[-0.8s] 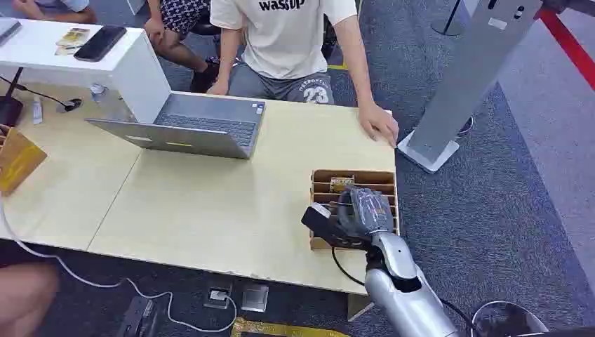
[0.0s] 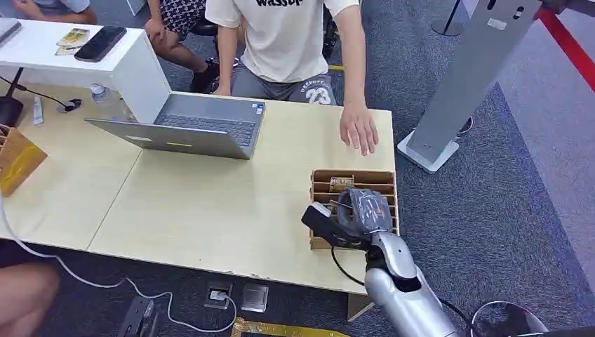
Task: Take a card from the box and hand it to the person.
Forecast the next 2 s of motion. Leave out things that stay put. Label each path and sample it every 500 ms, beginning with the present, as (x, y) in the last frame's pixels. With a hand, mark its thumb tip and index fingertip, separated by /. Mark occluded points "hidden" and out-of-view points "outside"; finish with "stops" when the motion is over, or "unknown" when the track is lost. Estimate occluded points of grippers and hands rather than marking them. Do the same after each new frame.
yellow printed card: (341, 206) (349, 171) (344, 136) (337, 133) (410, 128)
robot hand: (348, 208)/(350, 202) (353, 176)/(351, 168) (354, 141)/(353, 132) (351, 151)/(355, 126) (344, 182)/(384, 128)
human hand on the right: (348, 144)/(357, 149) (328, 141)/(338, 150) (326, 135)/(335, 152) (324, 125)/(331, 142) (389, 122)/(404, 126)

